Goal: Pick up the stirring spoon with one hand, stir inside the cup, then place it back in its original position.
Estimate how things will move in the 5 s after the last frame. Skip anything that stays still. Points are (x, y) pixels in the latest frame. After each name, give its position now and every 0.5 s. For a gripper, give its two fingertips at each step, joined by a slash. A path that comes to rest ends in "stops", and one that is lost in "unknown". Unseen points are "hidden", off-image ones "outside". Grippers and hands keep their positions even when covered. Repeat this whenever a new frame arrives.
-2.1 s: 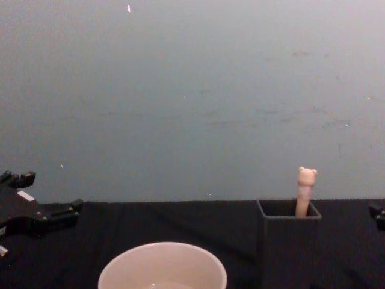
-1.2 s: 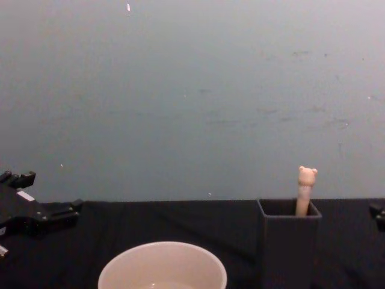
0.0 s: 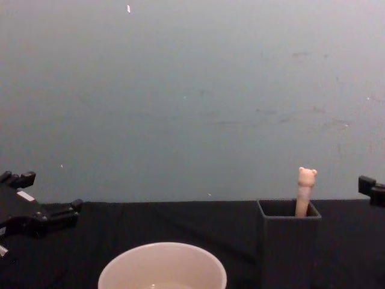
spoon with pink bear handle: (300, 226) (300, 226) (300, 226) (300, 226) (300, 226) (300, 226) (300, 226) (300, 226) (303, 226) (303, 226) (304, 219)
robot's right gripper: (364, 183)/outside (330, 195)/(370, 175) (299, 193)/(338, 176) (285, 191)/(324, 175) (283, 191)/(320, 176) (283, 191)/(320, 176) (283, 190)/(319, 176) (290, 187)/(311, 178) (299, 184)/(307, 181) (299, 185)/(307, 181) (299, 178)/(307, 175)

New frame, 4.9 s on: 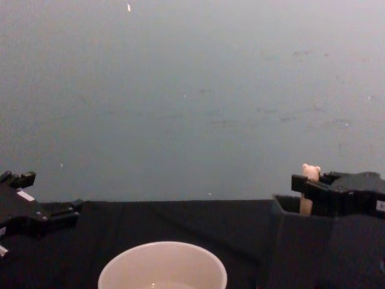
spoon with pink bear handle: (303, 224) (306, 199) (292, 170) (279, 140) (258, 131) (229, 163) (209, 199) (200, 231) (183, 243) (161, 249) (157, 240)
robot's right gripper: (298, 181)/(306, 178) (303, 152)/(311, 149) (304, 109)/(312, 109) (284, 83)/(292, 83) (261, 71)/(270, 72) (227, 107)/(236, 107) (203, 142)/(212, 140) (189, 177)/(198, 172) (168, 191)/(177, 185) (143, 198)/(153, 192) (143, 184)/(153, 179)

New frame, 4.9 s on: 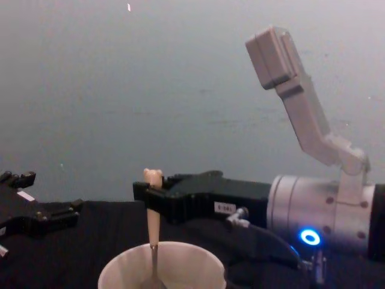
spoon with pink bear handle: (154, 240) (169, 244) (185, 248) (177, 258) (160, 253) (171, 241) (189, 250) (179, 258) (172, 254) (176, 247) (180, 245)
robot's right gripper: (141, 189)/(151, 184) (166, 180)/(175, 176) (184, 188)/(193, 182) (167, 204)/(176, 198) (143, 201)/(153, 195) (156, 187)/(166, 182) (182, 200)/(191, 193) (168, 212)/(177, 205) (144, 200)/(153, 194) (156, 189)/(165, 184) (176, 200)/(185, 194)

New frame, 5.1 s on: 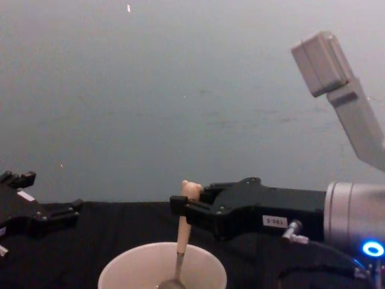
spoon with pink bear handle: (181, 249) (164, 253) (160, 245) (178, 234) (191, 248) (171, 264) (162, 245) (177, 214) (200, 184) (223, 154) (246, 133)
robot's right gripper: (177, 203)/(186, 197) (161, 206)/(170, 199) (146, 197)/(156, 190) (173, 188)/(181, 182) (191, 196)/(199, 189) (163, 213)/(172, 205) (155, 194)/(165, 188) (174, 164)/(183, 159) (193, 136)/(203, 133) (221, 97)/(231, 96) (255, 75)/(264, 76)

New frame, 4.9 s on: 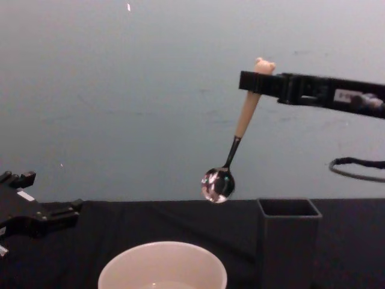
spoon with pink bear handle: (239, 131) (262, 137) (285, 144) (308, 150) (302, 187) (299, 214) (300, 222) (300, 225) stops
robot's right gripper: (247, 81)/(256, 81) (279, 69)/(288, 70) (310, 65)/(319, 65) (314, 100)/(322, 99) (303, 145)/(311, 143) (295, 174)/(304, 170) (294, 181)/(302, 178) (296, 186)/(304, 182) (295, 186)/(303, 182) (290, 187)/(305, 180) (280, 191)/(314, 176)

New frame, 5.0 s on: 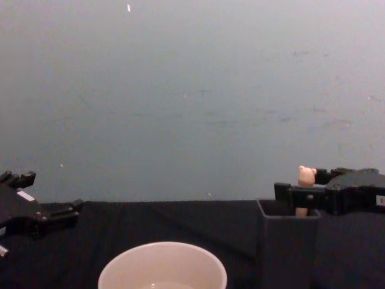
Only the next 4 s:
robot's right gripper: (280, 191)/(314, 176) (283, 181)/(322, 166) (326, 115)/(374, 113) (341, 179)/outside (344, 222)/outside stops

